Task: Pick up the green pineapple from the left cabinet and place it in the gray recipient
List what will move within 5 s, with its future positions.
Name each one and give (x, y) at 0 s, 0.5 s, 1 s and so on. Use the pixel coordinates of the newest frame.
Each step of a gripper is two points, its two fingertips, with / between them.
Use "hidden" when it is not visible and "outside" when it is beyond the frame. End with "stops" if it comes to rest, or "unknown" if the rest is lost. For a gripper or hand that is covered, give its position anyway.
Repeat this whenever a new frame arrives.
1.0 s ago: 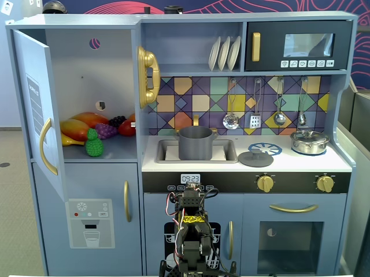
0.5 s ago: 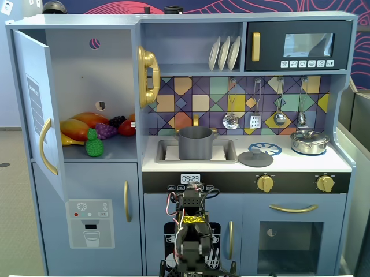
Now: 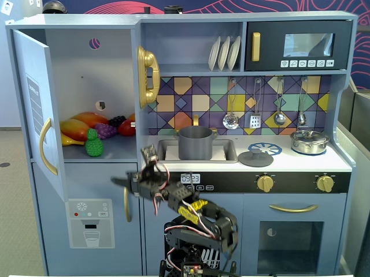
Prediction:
green toy pineapple: (94, 143) (94, 143) (94, 143) (94, 141) (114, 131) (164, 112) hidden hidden hidden hidden hidden
black robot gripper: (111, 180)/(114, 178) (95, 154)/(101, 153) (87, 153)/(106, 147) (84, 147)/(103, 142) (105, 140)/(123, 132) (155, 118)/(172, 114) (184, 117)/(201, 115) (183, 132)/(198, 131) (188, 185)/(194, 185) (189, 188)/(194, 188) (189, 190)/(194, 190)

